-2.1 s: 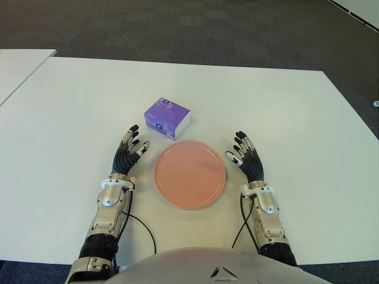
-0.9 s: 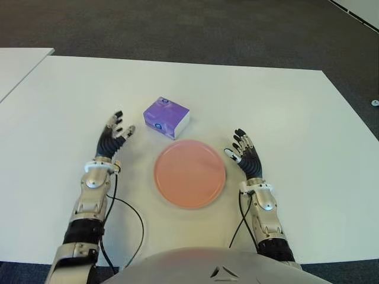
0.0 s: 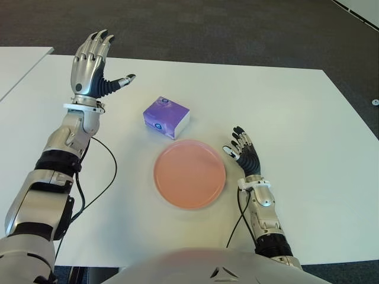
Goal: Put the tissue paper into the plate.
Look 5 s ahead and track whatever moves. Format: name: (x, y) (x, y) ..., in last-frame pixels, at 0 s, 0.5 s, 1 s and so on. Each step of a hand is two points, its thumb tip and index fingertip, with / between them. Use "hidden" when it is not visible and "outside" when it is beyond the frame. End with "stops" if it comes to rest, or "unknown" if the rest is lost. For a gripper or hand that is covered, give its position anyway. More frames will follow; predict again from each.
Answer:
left robot hand: (134, 76)/(113, 37) (156, 100)/(150, 62) (163, 122)/(168, 90) (165, 131)/(172, 104) (165, 132)/(172, 105) (166, 128)/(172, 100) (167, 124)/(175, 95) (169, 126)/(177, 98) (172, 128)/(180, 100) (173, 129)/(180, 103) (171, 130)/(177, 104)

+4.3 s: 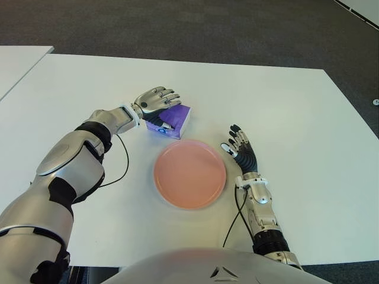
purple tissue pack: (168, 120) (166, 121) (164, 121) (162, 121) (162, 122) (161, 123) (162, 124) (163, 124) (169, 125) (174, 126) (174, 126)
left robot hand: (174, 129)/(181, 102) (172, 129)/(178, 104) (171, 130)/(175, 105) (167, 129)/(170, 105) (165, 131)/(168, 107) (165, 132)/(168, 109) (166, 133)/(169, 110) (168, 135)/(171, 111) (174, 138)/(176, 112) (177, 141)/(181, 114) (176, 142)/(181, 114)
right robot hand: (221, 144)/(231, 126) (221, 146)/(230, 127) (220, 147)/(230, 128) (219, 149)/(229, 129) (220, 149)/(229, 130) (220, 150)/(229, 131) (220, 151)/(229, 131) (220, 152)/(229, 132) stops

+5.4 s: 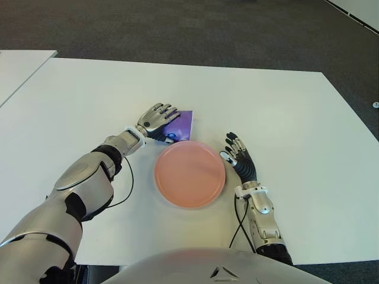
purple tissue pack: (174, 126) (172, 126) (171, 125) (171, 125) (170, 124) (167, 117) (160, 91) (172, 84) (182, 115) (192, 145) (195, 152)
left robot hand: (176, 142)/(181, 114) (175, 141)/(179, 114) (175, 140)/(177, 114) (176, 138)/(176, 113) (176, 137)/(175, 112) (174, 129)/(170, 105) (167, 103)/(156, 75) (177, 102)/(169, 65) (182, 131)/(183, 95) (188, 160)/(197, 125) (190, 167)/(202, 133)

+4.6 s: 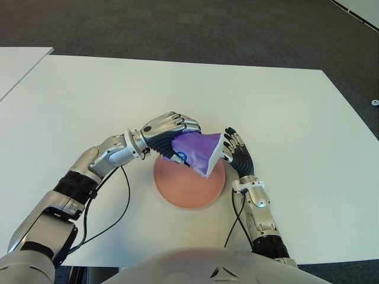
purple tissue pack: (194, 151) (195, 153) (196, 154) (196, 155) (196, 156) (195, 158) (196, 162) (197, 164) (198, 164) (201, 164) (204, 165)
left robot hand: (189, 166)/(200, 131) (191, 167)/(202, 134) (192, 168)/(205, 136) (193, 170)/(206, 138) (188, 173)/(202, 141) (182, 177)/(198, 144) (180, 181)/(200, 147) (179, 183)/(201, 148) stops

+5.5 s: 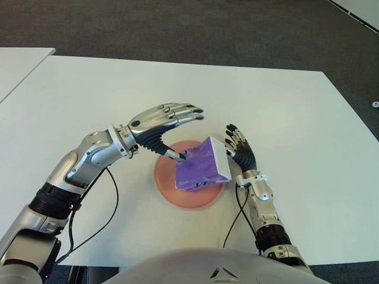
purple tissue pack: (202, 165) (201, 165) (200, 166) (200, 166) (201, 166) (206, 169) stops
left robot hand: (185, 158)/(204, 117) (182, 133)/(187, 91) (178, 118)/(174, 79) (168, 117)/(158, 89) (160, 121)/(148, 97) (157, 124)/(137, 102) (153, 129)/(131, 109) (153, 131)/(129, 112) (152, 132)/(127, 114) (154, 135)/(129, 117) (159, 138)/(141, 123)
right robot hand: (224, 147)/(227, 126) (223, 147)/(226, 126) (223, 147)/(226, 126) (224, 147)/(227, 127) (226, 145)/(228, 127) (231, 141)/(233, 125) (235, 139)/(235, 124) stops

